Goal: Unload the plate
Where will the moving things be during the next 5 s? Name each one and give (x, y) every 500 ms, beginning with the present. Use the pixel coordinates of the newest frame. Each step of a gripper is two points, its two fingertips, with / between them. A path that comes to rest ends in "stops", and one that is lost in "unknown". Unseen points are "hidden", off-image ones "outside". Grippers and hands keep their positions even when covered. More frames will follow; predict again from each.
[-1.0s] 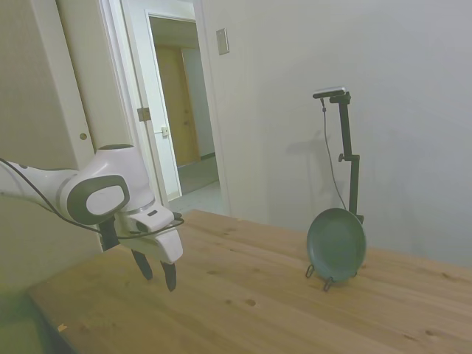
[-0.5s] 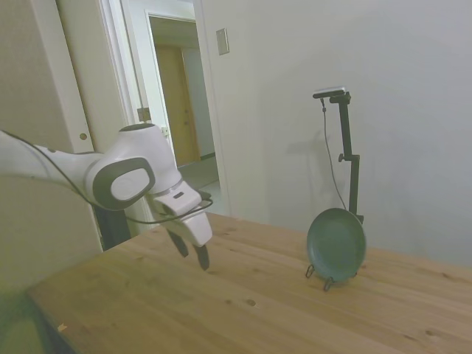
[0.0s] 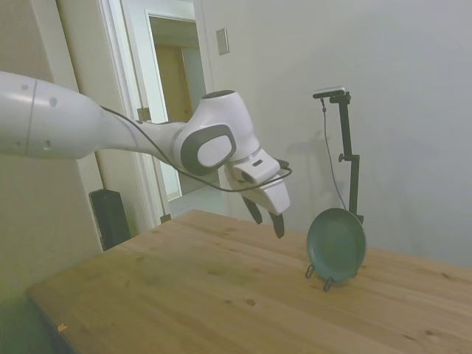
green plate: (336, 245) (336, 245) (336, 245) (336, 245) (336, 245) (336, 245) (336, 245) (336, 245) (340, 243) (346, 241) (353, 239)
gripper: (276, 237)/(257, 224) (293, 221)/(275, 209) (329, 209)/(311, 197) (343, 205)/(327, 192) (340, 208)/(326, 192) (337, 215)/(325, 196) (337, 216)/(326, 196) (337, 214)/(326, 194) (337, 216)/(327, 195) (337, 212)/(332, 201) (336, 207)/(335, 205)

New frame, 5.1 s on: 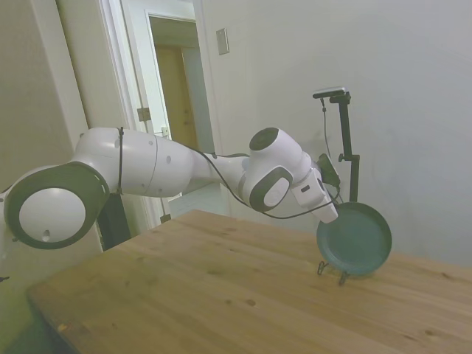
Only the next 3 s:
green plate: (354, 238) (349, 228) (339, 206) (298, 219) (279, 246) (276, 268) (273, 290)
gripper: (336, 207)/(336, 206) (333, 201)/(333, 201) (323, 174)/(323, 174) (281, 180)/(281, 180) (252, 233)/(252, 233) (252, 266)/(252, 266) (255, 269)/(255, 269)

